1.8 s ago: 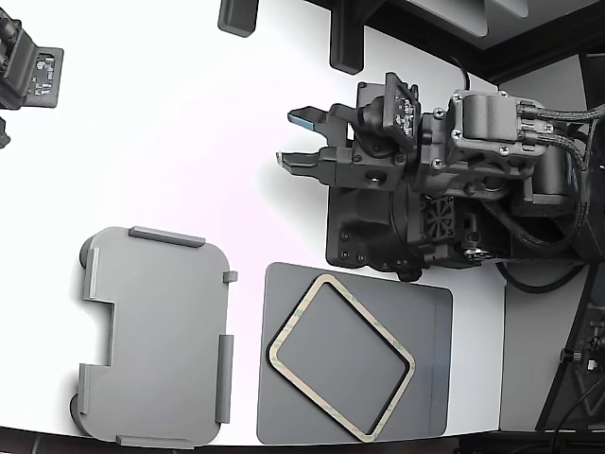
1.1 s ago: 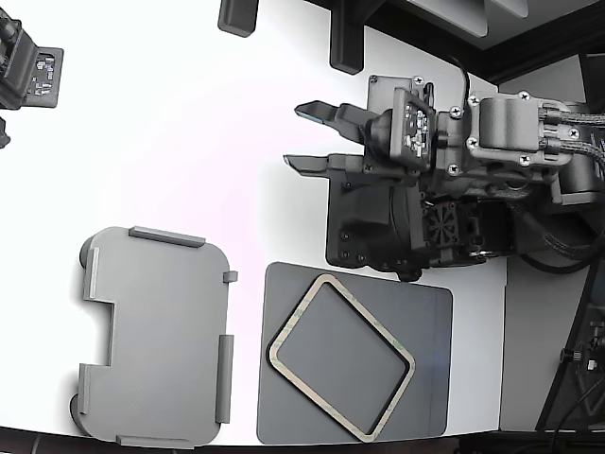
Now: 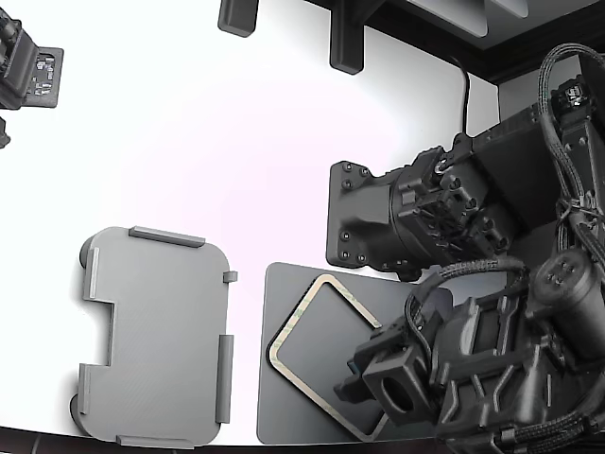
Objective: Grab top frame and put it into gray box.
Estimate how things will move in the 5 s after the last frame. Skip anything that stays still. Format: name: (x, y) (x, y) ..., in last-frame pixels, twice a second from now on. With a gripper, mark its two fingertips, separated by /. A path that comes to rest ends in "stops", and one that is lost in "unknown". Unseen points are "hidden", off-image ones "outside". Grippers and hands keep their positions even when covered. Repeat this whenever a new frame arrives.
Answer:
tan rectangular frame: (342, 358) (342, 358) (342, 358) (342, 358) (342, 358) (342, 358) (342, 358) (342, 358) (342, 360) (346, 369) (349, 377)
black robot gripper: (348, 364)/(336, 390) (352, 388)/(338, 413) (355, 408)/(340, 433) (356, 413)/(343, 438) (356, 414)/(347, 435) (351, 415)/(344, 432) (345, 417)/(340, 430) (342, 419)/(338, 430) (338, 415)/(335, 424) (325, 389)/(325, 401) (312, 364)/(316, 378)

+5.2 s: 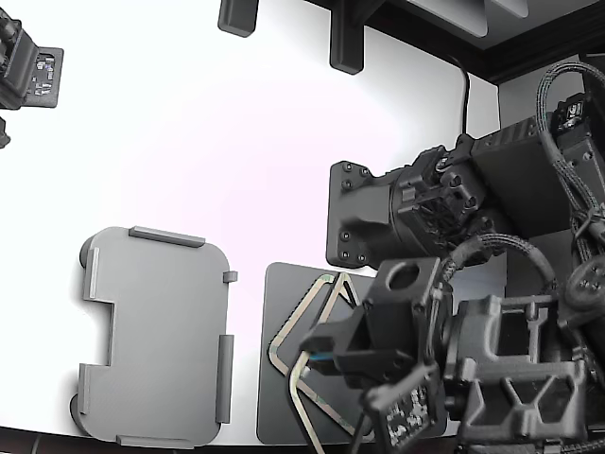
tan rectangular frame: (343, 376) (267, 354) (191, 333) (170, 333) (163, 337) stops
black robot gripper: (302, 345)/(308, 359) (268, 316)/(271, 328) (234, 287)/(233, 298) (222, 285)/(221, 295) (217, 290)/(216, 300) (214, 292)/(213, 302) stops

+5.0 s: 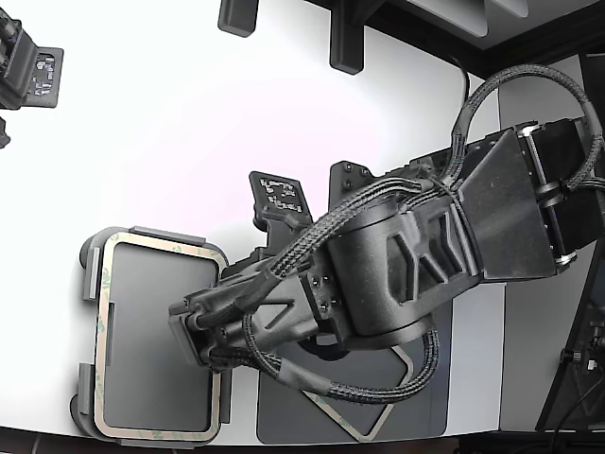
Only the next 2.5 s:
black robot gripper: (214, 292)/(212, 304) (209, 279)/(198, 289) (214, 189)/(188, 206) (251, 111)/(234, 148) (278, 109)/(266, 151) (288, 112)/(277, 154)

